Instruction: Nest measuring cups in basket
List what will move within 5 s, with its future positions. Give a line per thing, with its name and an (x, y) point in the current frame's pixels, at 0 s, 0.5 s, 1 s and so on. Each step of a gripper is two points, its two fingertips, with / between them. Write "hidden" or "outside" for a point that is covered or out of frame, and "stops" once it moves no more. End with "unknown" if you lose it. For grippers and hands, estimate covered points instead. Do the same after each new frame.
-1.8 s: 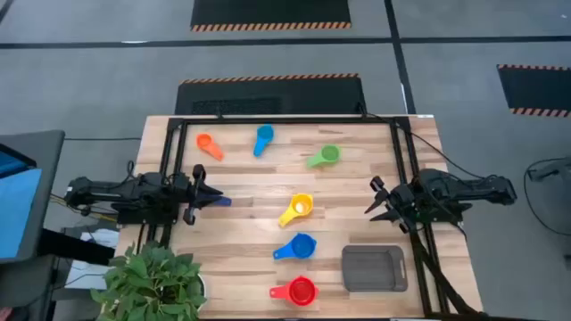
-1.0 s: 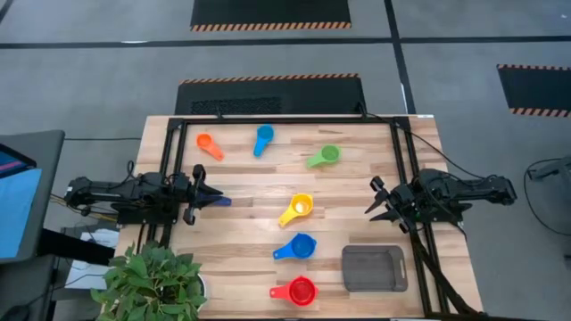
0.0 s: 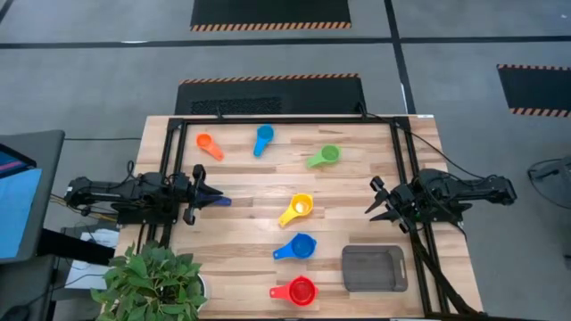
robot's left gripper: (224, 195)/(223, 199) (224, 191)/(224, 194) (224, 191)/(224, 194) (223, 182)/(223, 184) (223, 178)/(223, 180) (217, 162)/(217, 163) (194, 148)/(193, 150) (251, 151)/(251, 155) (313, 177)/(314, 181) (310, 225)/(309, 229) (321, 251)/(320, 254)
robot's right gripper: (370, 220)/(365, 213) (370, 221)/(364, 212) (370, 220)/(365, 213) (367, 213)/(362, 206) (365, 183)/(362, 178) (361, 164)/(361, 162) (375, 141)/(374, 142) (378, 138)/(377, 135) (363, 154)/(362, 151) (354, 175)/(353, 170) (352, 183)/(352, 179)

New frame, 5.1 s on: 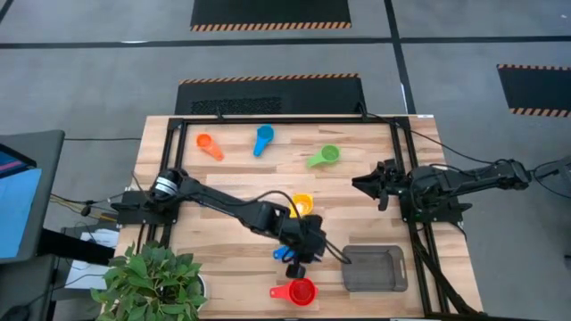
robot's left gripper: (322, 258)/(321, 262) (310, 285)/(309, 289) (304, 275)/(303, 285) (297, 274)/(298, 286) (296, 272)/(298, 283) (296, 272)/(299, 283) (306, 263)/(310, 274) (306, 253)/(310, 263) (295, 272)/(299, 282) stops

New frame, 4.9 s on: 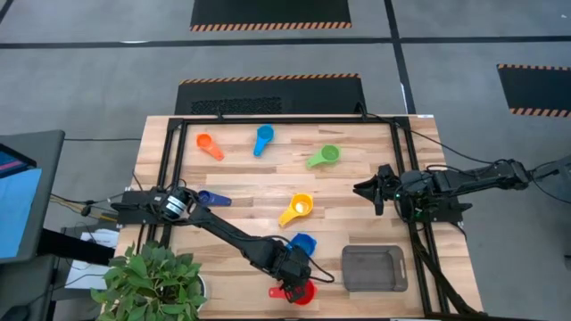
red measuring cup: (294, 291) (296, 290) (308, 283) (332, 265) (352, 251) (367, 249) (359, 259) (356, 264) (353, 268) stops
robot's left gripper: (291, 271)/(296, 281) (292, 285)/(293, 287) (303, 274)/(304, 274) (342, 254)/(342, 254) (357, 240)/(357, 240) (371, 242)/(371, 242) (360, 251)/(360, 251) (357, 259)/(357, 259) stops
robot's right gripper: (352, 191)/(353, 186) (352, 191)/(353, 186) (352, 191)/(353, 186) (364, 173)/(364, 167) (383, 182)/(381, 176) (383, 193)/(381, 187) stops

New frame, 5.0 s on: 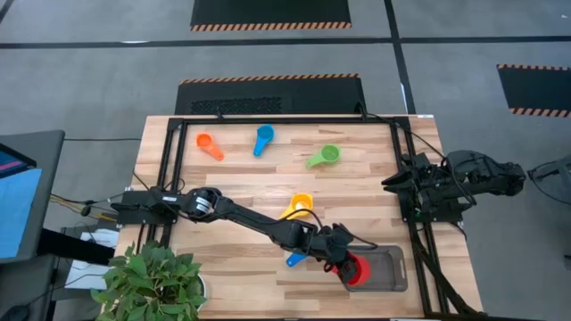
red measuring cup: (352, 269) (352, 270) (359, 270) (365, 268) (365, 267) (365, 267) (368, 267) stops
robot's left gripper: (353, 258)/(355, 261) (353, 258)/(356, 262) (352, 255)/(358, 261) (353, 256)/(359, 262) (358, 268)/(364, 274) (336, 272)/(342, 278) (341, 268)/(347, 274) (348, 268)/(354, 274) (358, 260)/(363, 267) (294, 235)/(301, 241) (294, 235)/(302, 240)

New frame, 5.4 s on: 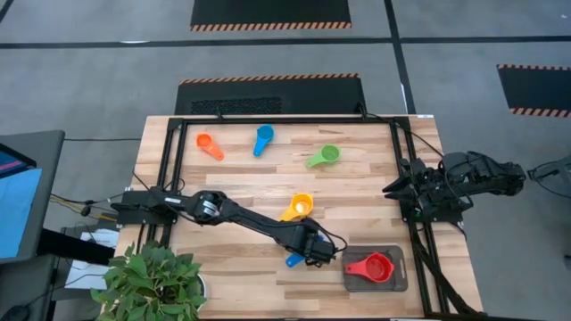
large blue measuring cup: (306, 248) (305, 249) (324, 250) (359, 251) (371, 246) (371, 255) (370, 263) (367, 264) stops
robot's left gripper: (299, 241)/(306, 247) (301, 239)/(306, 242) (323, 239)/(323, 239) (364, 240)/(364, 240) (376, 237)/(376, 237) (374, 240)/(374, 240) (374, 254)/(374, 254) (373, 254)/(373, 254) stops
robot's right gripper: (384, 198)/(382, 191) (384, 197)/(382, 192) (385, 196)/(382, 190) (405, 166)/(403, 160) (404, 171)/(401, 165) (384, 198)/(382, 193) (379, 199)/(378, 193) stops

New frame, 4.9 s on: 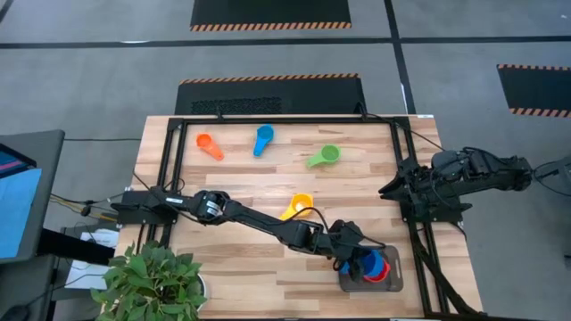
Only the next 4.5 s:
robot's left gripper: (369, 253)/(369, 253) (368, 252)/(370, 256) (372, 250)/(374, 254) (374, 252)/(376, 256) (376, 252)/(378, 256) (376, 251)/(382, 260) (377, 259)/(382, 268) (330, 248)/(332, 255) (301, 205)/(302, 213) (305, 209)/(305, 216)
robot's right gripper: (379, 198)/(377, 193) (379, 198)/(377, 193) (379, 198)/(377, 193) (379, 198)/(377, 193) (379, 198)/(377, 192) (379, 199)/(377, 193) (380, 200)/(378, 195) (381, 200)/(378, 194) (372, 191)/(370, 185) (363, 186)/(363, 181)

